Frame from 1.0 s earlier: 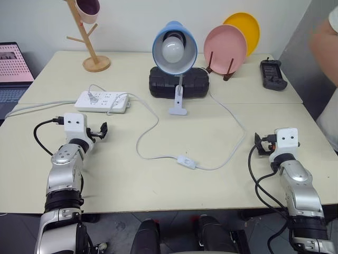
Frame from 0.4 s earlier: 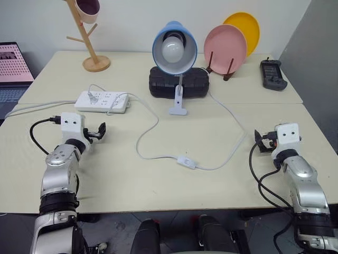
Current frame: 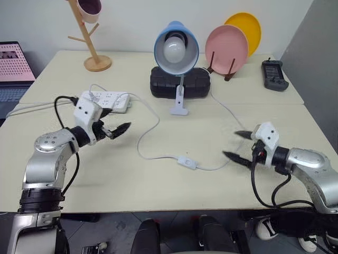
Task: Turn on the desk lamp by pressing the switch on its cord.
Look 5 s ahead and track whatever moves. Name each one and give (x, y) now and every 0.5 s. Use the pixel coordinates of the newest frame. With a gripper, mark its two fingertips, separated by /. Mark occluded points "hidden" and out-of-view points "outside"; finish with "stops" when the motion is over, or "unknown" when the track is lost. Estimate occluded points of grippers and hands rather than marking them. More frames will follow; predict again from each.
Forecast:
white inline cord switch: (186, 162) (186, 162) (186, 162) (185, 161) (185, 160) (188, 133) (185, 128) stops
left gripper: (112, 110)/(131, 123) (152, 151)/(154, 176) (152, 148)/(155, 173) (151, 150)/(154, 175) (152, 148)/(156, 173) (158, 151)/(164, 160) (182, 126)/(180, 130) (189, 117)/(185, 126) (188, 119)/(184, 127) (185, 122)/(183, 127) (186, 121)/(183, 127)
right gripper: (222, 151)/(234, 132) (204, 178)/(209, 154) (185, 174)/(191, 150) (190, 168)/(192, 156) (191, 167)/(192, 157) (193, 142)/(196, 133) (191, 138)/(195, 128) stops

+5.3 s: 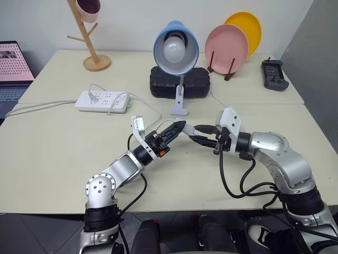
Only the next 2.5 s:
white inline cord switch: (184, 126) (184, 126) (184, 126) (186, 126) (193, 133) (195, 140)
left gripper: (186, 121)/(183, 127) (185, 122)/(182, 127) (183, 122)/(181, 127) (172, 131)/(175, 140) (144, 135)/(157, 156) (150, 138)/(157, 161)
right gripper: (189, 137)/(193, 127) (189, 136)/(193, 127) (188, 136)/(193, 127) (190, 136)/(195, 127) (196, 141)/(200, 132) (198, 152)/(202, 135)

